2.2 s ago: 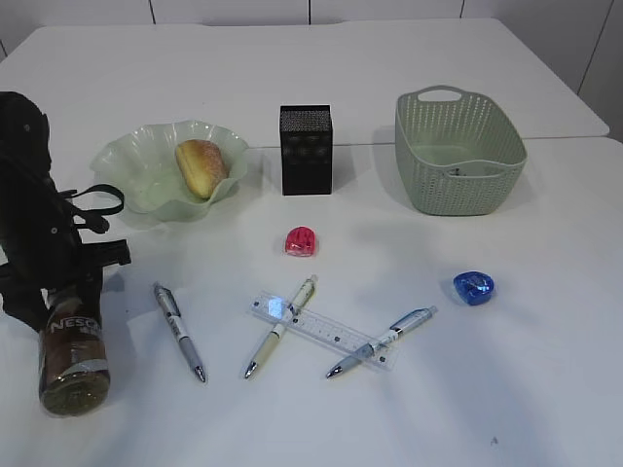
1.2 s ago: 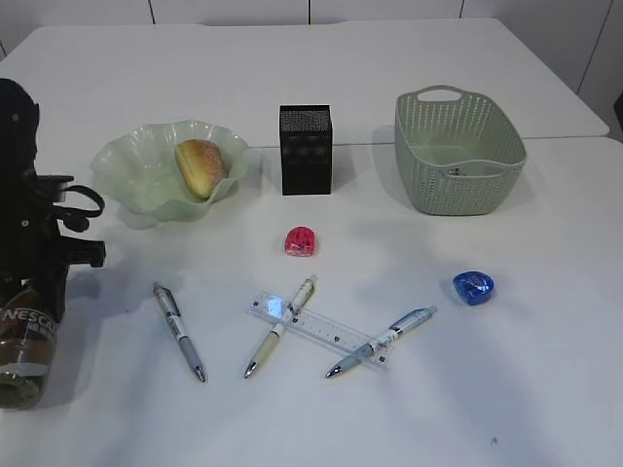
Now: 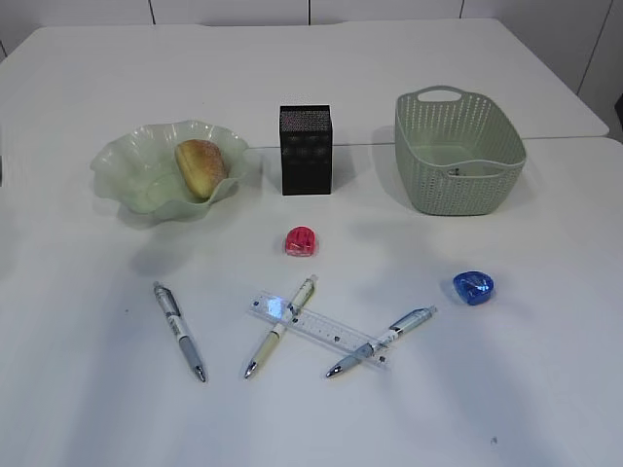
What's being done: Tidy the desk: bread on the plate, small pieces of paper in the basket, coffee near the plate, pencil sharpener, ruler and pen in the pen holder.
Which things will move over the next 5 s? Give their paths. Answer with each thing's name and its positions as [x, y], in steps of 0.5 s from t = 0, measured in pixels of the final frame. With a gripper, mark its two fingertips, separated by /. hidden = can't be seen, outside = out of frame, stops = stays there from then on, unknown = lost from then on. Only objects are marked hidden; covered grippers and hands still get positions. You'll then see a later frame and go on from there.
Nescafe coffee bottle: hidden [23, 139] [36, 121] [64, 170] [80, 205] [87, 212] [90, 215] [95, 218] [101, 221] [106, 223] [106, 223]
robot's left gripper: outside [16, 109]/[41, 112] [32, 86]/[54, 87] [74, 159]/[94, 160] [91, 182]/[110, 183] [95, 186]/[113, 186] [98, 195]/[117, 196] [103, 197]/[123, 198] [108, 196]/[137, 200] [109, 191]/[148, 198] [93, 154]/[135, 164]

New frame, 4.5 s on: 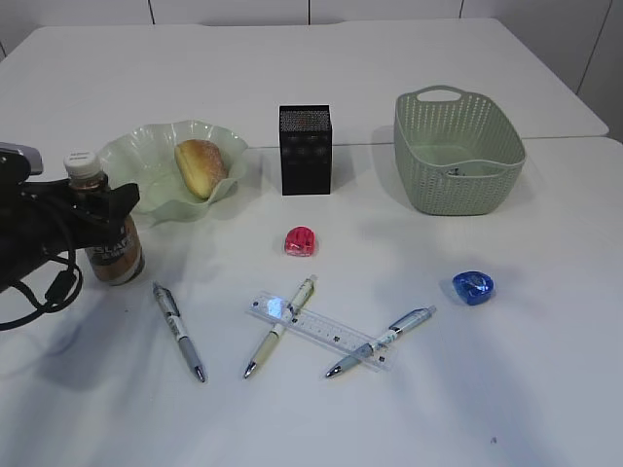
robot's left gripper: [109, 191]/[148, 198] [92, 152]/[134, 162] [62, 117]/[108, 129] outside/[1, 78] outside outside outside stops
robot's right gripper: outside outside outside outside outside outside outside outside [556, 170]/[612, 172] [513, 228]/[568, 237] [489, 212]/[541, 235]

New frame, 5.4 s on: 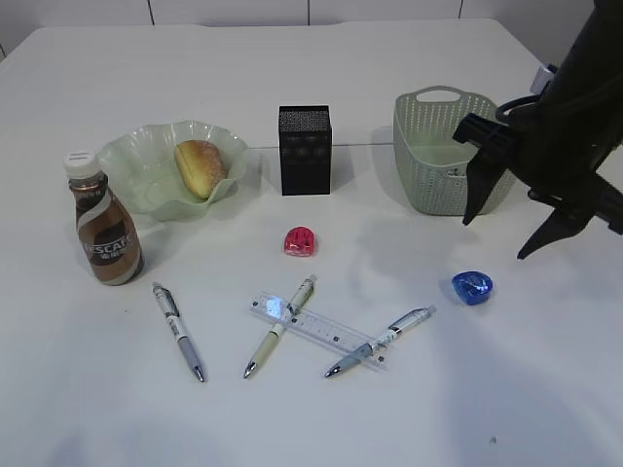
robot's right gripper: [469, 221]/[518, 251] [440, 250]/[485, 286] [432, 236]/[469, 273] [452, 249]/[488, 284] [466, 254]/[501, 288] [457, 261]/[489, 295] [456, 268]/[487, 302] [456, 277]/[487, 311] [456, 279]/[487, 313] [456, 279]/[487, 312] [461, 282]/[486, 308]

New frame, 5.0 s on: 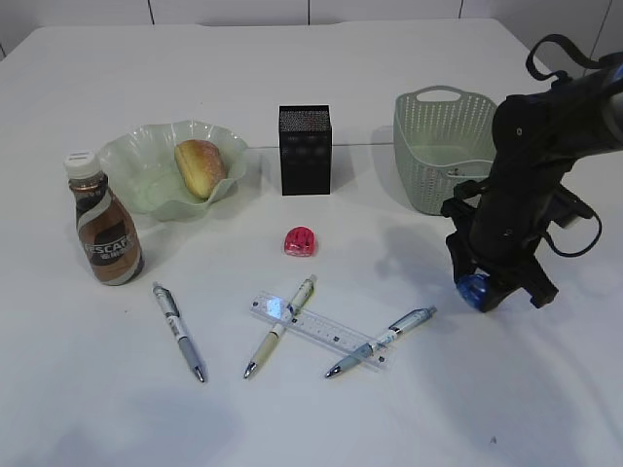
blue pencil sharpener: [475, 291] [477, 293] [491, 303] [501, 302] [476, 223] [409, 159] [361, 100] [338, 60] hidden hidden [315, 79]
robot's right gripper: [461, 282]/[486, 308] [463, 286]/[487, 306] [474, 305]/[506, 317] [486, 321]/[521, 325] [459, 228]/[489, 224] [387, 165]/[415, 159] [345, 99]/[371, 94] [324, 53]/[350, 49] [312, 61]/[337, 57] [309, 90]/[333, 85] [308, 89]/[332, 84]

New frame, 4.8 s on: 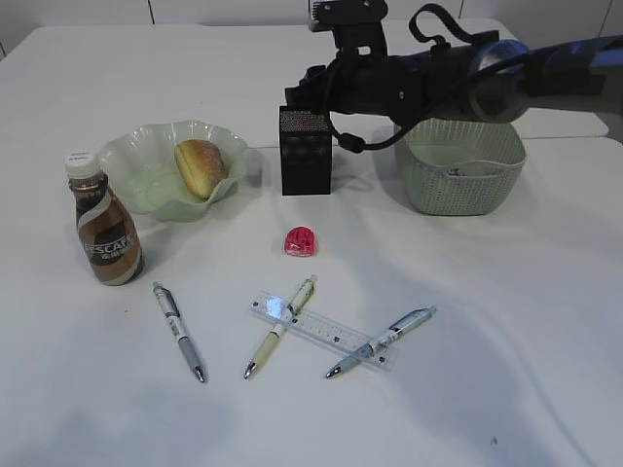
blue pencil sharpener: [315, 77] [314, 82] [314, 101] [313, 102] hidden hidden hidden hidden hidden hidden hidden
robot's right gripper: [309, 88]/[332, 84] [307, 92]/[331, 88] [307, 112]/[330, 107] [307, 112]/[330, 107] [306, 106]/[331, 101] [306, 105]/[331, 101] [300, 112]/[328, 106] [299, 85]/[328, 80] [300, 81]/[333, 80] [290, 68]/[326, 73] [234, 73]/[275, 74]

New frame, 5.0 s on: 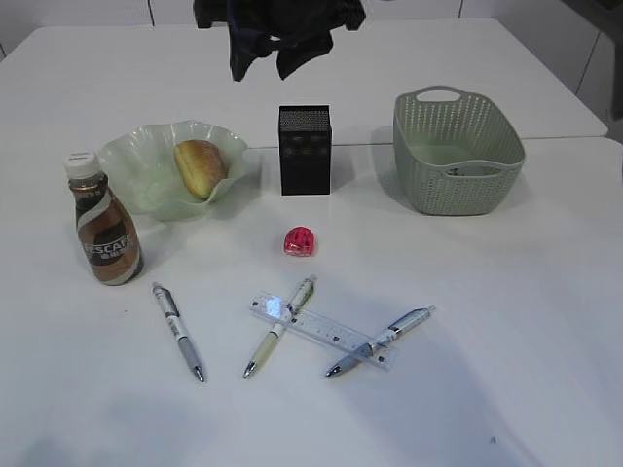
robot's right gripper: [239, 71]/[280, 70] outside [389, 74]/[434, 62] [349, 180]/[390, 175] [306, 211]/[345, 214] [288, 211]/[330, 218] [286, 209]/[327, 214] [268, 205]/[305, 212] [275, 223]/[312, 230] [288, 223]/[324, 229] [289, 225]/[325, 230]

